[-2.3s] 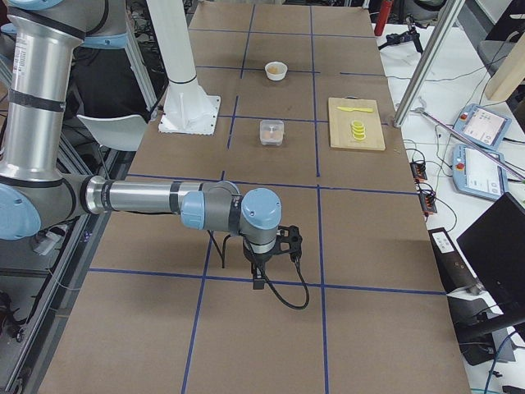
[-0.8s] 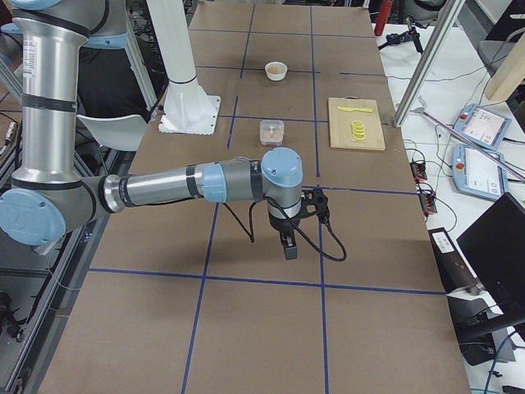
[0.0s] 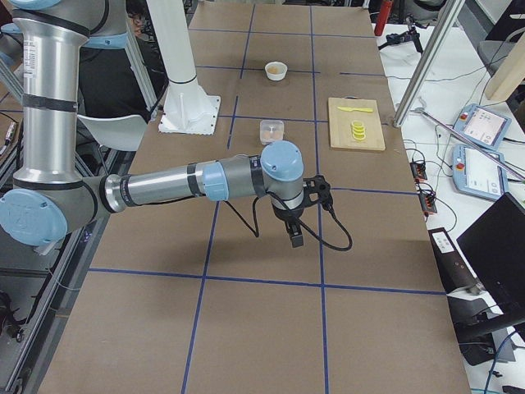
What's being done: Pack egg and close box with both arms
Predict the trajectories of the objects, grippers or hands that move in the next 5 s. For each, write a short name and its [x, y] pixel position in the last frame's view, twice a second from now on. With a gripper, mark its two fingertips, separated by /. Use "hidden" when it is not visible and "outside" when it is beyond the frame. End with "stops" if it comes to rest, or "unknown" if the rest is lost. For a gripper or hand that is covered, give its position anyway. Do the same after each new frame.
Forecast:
robot's left gripper: outside [306, 2]/[300, 7] [293, 29]/[291, 33] [281, 53]/[282, 56] [281, 64]/[283, 68] [280, 66]/[282, 70] [276, 69]/[277, 73] [275, 68]/[276, 73] [274, 69]/[275, 74] stops

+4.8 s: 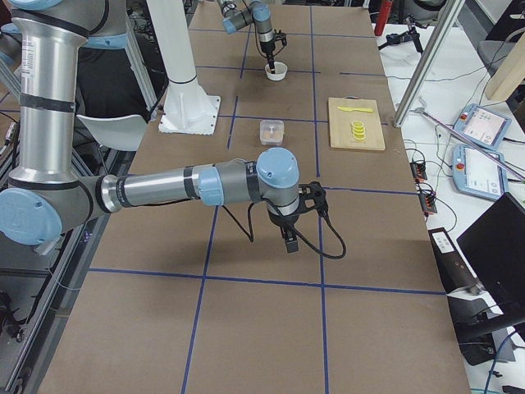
brown egg: [273, 71] [273, 71] [273, 71] [277, 69] [286, 62] [292, 63] [292, 72] [281, 91] [271, 110] [269, 116] [268, 120]
robot's left gripper: [272, 71]/[273, 77] [272, 72]/[273, 78] [272, 73]/[272, 79] [273, 72]/[274, 77] [286, 61]/[286, 67] [293, 65]/[294, 69] [287, 82]/[290, 82] [279, 97]/[281, 96] [270, 113]/[272, 111] [270, 121]/[271, 120] [269, 123]/[270, 123]

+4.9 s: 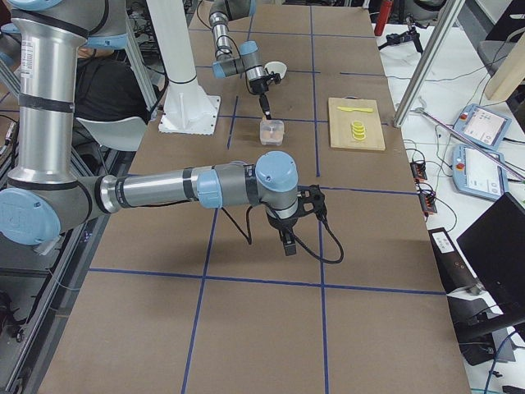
robot's left gripper: [269, 123]/[270, 123] [269, 125]/[269, 125] [269, 125]/[269, 125] [270, 125]/[270, 124] [271, 124]/[271, 124] [271, 124]/[271, 124] [271, 124]/[271, 124] [272, 121]/[272, 121] [275, 117]/[274, 116] [277, 115]/[276, 115] [280, 108]/[278, 109]

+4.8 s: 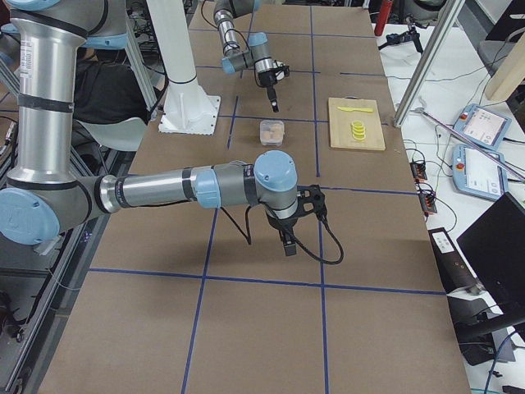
robot's left gripper: [278, 112]/[277, 112] [286, 92]/[284, 95] [307, 58]/[302, 66] [323, 16]/[315, 26] outside outside outside outside outside outside outside
robot's right gripper: [283, 223]/[290, 251] [288, 216]/[291, 243] [291, 200]/[292, 226] [287, 176]/[287, 200] [282, 160]/[281, 181] [274, 151]/[272, 168] [272, 124]/[271, 139] [280, 97]/[278, 113] [296, 101]/[296, 117] [308, 135]/[314, 152] [307, 186]/[317, 208]

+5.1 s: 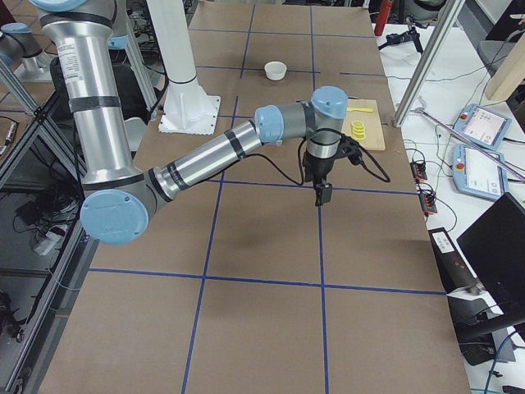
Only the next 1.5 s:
robot's right gripper: [304, 195]/[313, 218] [281, 230]/[286, 256] [278, 233]/[283, 259] [278, 233]/[283, 260]

